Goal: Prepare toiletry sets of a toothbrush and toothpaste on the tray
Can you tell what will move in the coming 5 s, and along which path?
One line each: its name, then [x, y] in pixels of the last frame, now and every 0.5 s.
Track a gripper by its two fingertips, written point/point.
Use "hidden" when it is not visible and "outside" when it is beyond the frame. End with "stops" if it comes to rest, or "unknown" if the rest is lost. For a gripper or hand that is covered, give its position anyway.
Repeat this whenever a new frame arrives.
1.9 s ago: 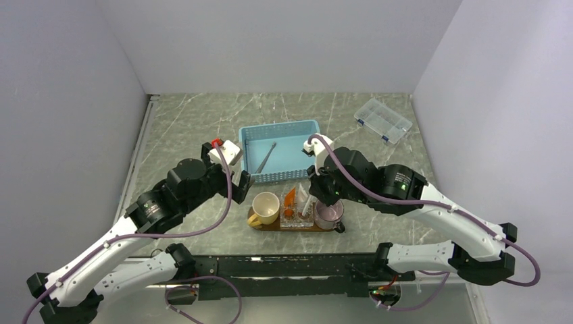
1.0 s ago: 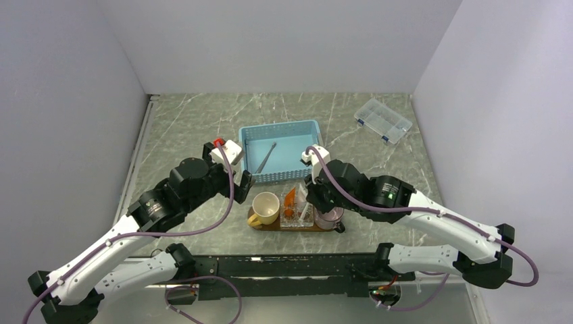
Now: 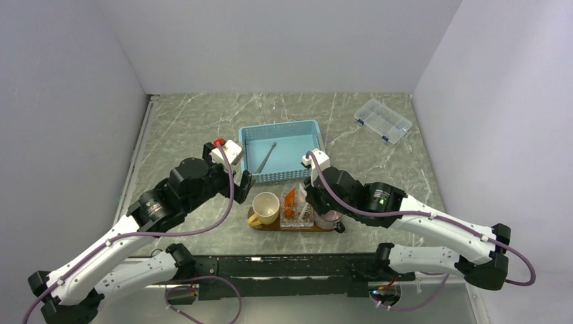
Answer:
robot's left gripper: [231, 161]/[255, 179] [232, 161]/[255, 180] [232, 161]/[256, 180] [232, 161]/[256, 180] [232, 162]/[256, 180] [232, 162]/[256, 180] [233, 162]/[257, 180] [234, 162]/[257, 181] [236, 163]/[259, 181] [240, 159]/[264, 174] [251, 147]/[275, 156]
robot's right gripper: [308, 198]/[310, 196] [309, 197]/[311, 196] [308, 199]/[310, 198] [308, 200]/[310, 198] [309, 205]/[311, 203] [311, 204]/[314, 202] [311, 206]/[313, 204] [309, 209]/[314, 205] [311, 204]/[318, 199] [310, 186]/[321, 181] [322, 169]/[333, 165]

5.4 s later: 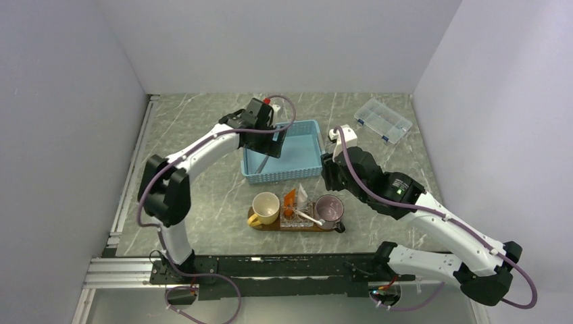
grey toothbrush: [266, 158] [266, 158] [266, 158] [265, 158] [263, 159] [264, 159] [266, 154] [268, 138] [270, 131] [271, 136] [273, 140]
robot's left gripper: [259, 149]/[280, 156] [264, 151]/[282, 156] [260, 155]/[277, 159] [261, 159]/[273, 162] [265, 161]/[265, 161] [265, 162]/[265, 162] [269, 153]/[269, 153] [272, 125]/[272, 125] [271, 128]/[271, 128] [271, 131]/[272, 131] [273, 134]/[273, 134]
robot's right gripper: [323, 172]/[334, 168] [324, 175]/[335, 170] [325, 174]/[335, 169] [324, 174]/[334, 169] [324, 175]/[335, 170] [324, 175]/[334, 171] [324, 175]/[334, 171] [312, 171]/[323, 166] [288, 164]/[302, 157] [276, 157]/[291, 153] [269, 156]/[283, 153]

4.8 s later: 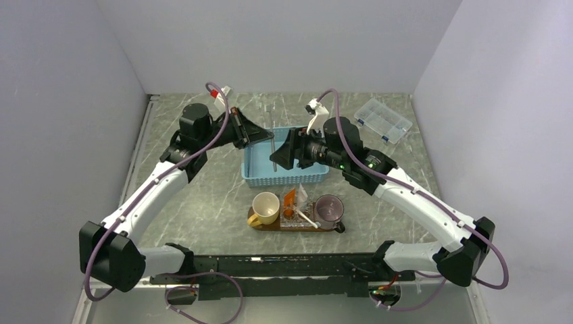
grey toothbrush: [273, 139] [274, 142] [273, 141] [282, 155] [288, 169] [276, 184] [272, 188] [270, 191] [268, 191] [270, 196] [274, 202]
robot's left gripper: [273, 135]/[273, 135] [274, 137]/[274, 137] [273, 141]/[275, 138] [270, 148]/[276, 144] [263, 162]/[270, 160] [259, 176]/[264, 177] [257, 183]/[262, 184] [258, 184]/[260, 185] [259, 184]/[259, 185] [259, 188]/[259, 188] [260, 193]/[260, 194]
robot's right gripper: [271, 156]/[286, 152] [270, 157]/[275, 156] [273, 156]/[274, 156] [289, 166]/[290, 166] [301, 192]/[301, 191] [293, 202]/[294, 201] [291, 205]/[292, 204] [288, 210]/[289, 208] [289, 210]/[290, 208] [298, 208]/[307, 195] [306, 208]/[317, 196]

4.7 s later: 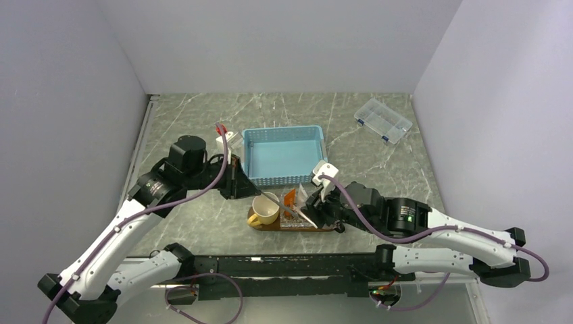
grey toothbrush: [272, 200] [276, 204] [281, 206] [283, 205] [284, 207] [283, 210] [283, 212] [283, 213] stops
robot's left gripper: [260, 191]/[260, 191] [263, 196]/[264, 196] [269, 198]/[270, 198] [275, 196]/[275, 197] [278, 200]/[279, 200] [281, 203]/[281, 204] [283, 205]/[283, 205] [283, 202]/[284, 203] stops
robot's right gripper: [302, 208]/[312, 195] [309, 206]/[321, 193] [310, 208]/[322, 196] [309, 209]/[322, 197] stops

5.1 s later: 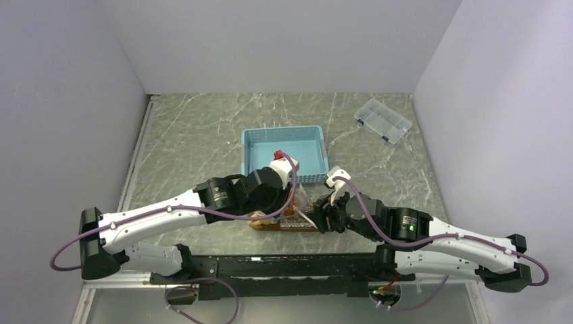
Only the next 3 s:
robot's left gripper: [281, 200]/[287, 204] [275, 196]/[286, 203] [258, 185]/[282, 200] [234, 172]/[261, 188] [199, 158]/[229, 166] [179, 153]/[210, 153] [178, 156]/[209, 155]
robot's right gripper: [307, 212]/[320, 201] [307, 213]/[320, 201] [306, 211]/[321, 199] [310, 191]/[333, 180] [341, 151]/[368, 150] [366, 142]/[390, 149] [362, 141]/[389, 150]

